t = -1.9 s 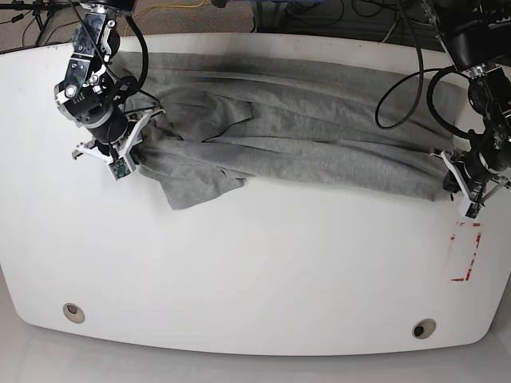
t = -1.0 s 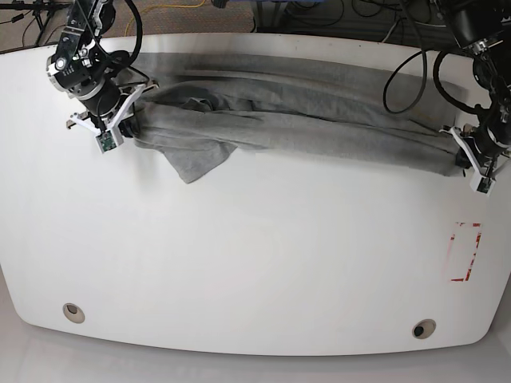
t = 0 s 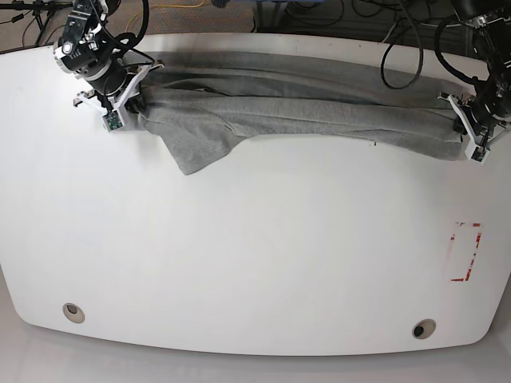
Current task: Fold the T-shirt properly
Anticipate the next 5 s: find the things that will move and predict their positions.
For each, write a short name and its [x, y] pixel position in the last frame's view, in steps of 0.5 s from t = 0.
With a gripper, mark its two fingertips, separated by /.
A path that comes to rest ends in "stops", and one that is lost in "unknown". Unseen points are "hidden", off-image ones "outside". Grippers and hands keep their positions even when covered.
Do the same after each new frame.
grey T-shirt: [284, 103] [284, 98] [283, 97] [283, 97] [283, 97] [280, 99] [274, 133] [272, 143] stops
robot's left gripper: [458, 134]/[457, 133] [461, 128]/[460, 128] [464, 125]/[451, 118] [468, 148]/[451, 138] [452, 140]/[437, 133] [444, 121]/[434, 117] [433, 151]/[423, 148] [434, 163]/[422, 159] [457, 181]/[438, 176] [463, 187]/[444, 181] [465, 182]/[446, 176]
robot's right gripper: [141, 112]/[138, 113] [139, 107]/[136, 108] [149, 96]/[124, 106] [166, 123]/[127, 136] [166, 114]/[155, 117] [162, 103]/[151, 106] [148, 138]/[138, 140] [147, 152]/[123, 158] [162, 185]/[126, 194] [188, 192]/[153, 201] [212, 192]/[178, 202]

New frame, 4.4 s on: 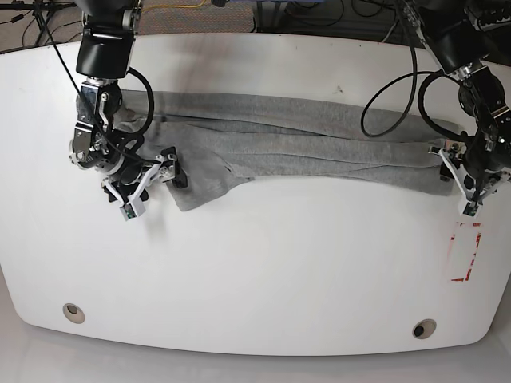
robot's left gripper: [463, 186]/[444, 180] [464, 182]/[445, 175] [466, 181]/[448, 175] [466, 180]/[448, 174] [464, 176]/[446, 170] [463, 174]/[444, 169] [462, 172]/[444, 166] [464, 174]/[445, 168] [443, 177]/[424, 170] [411, 166]/[401, 162] [418, 154]/[408, 150]
robot's right gripper: [183, 190]/[149, 200] [208, 191]/[174, 202] [218, 192]/[193, 200] [212, 192]/[211, 192] [220, 189]/[219, 190] [234, 156]/[233, 157] [258, 115]/[247, 131] [255, 108]/[231, 140] [197, 135]/[189, 141] [190, 131]/[183, 136] [186, 150]/[179, 154]

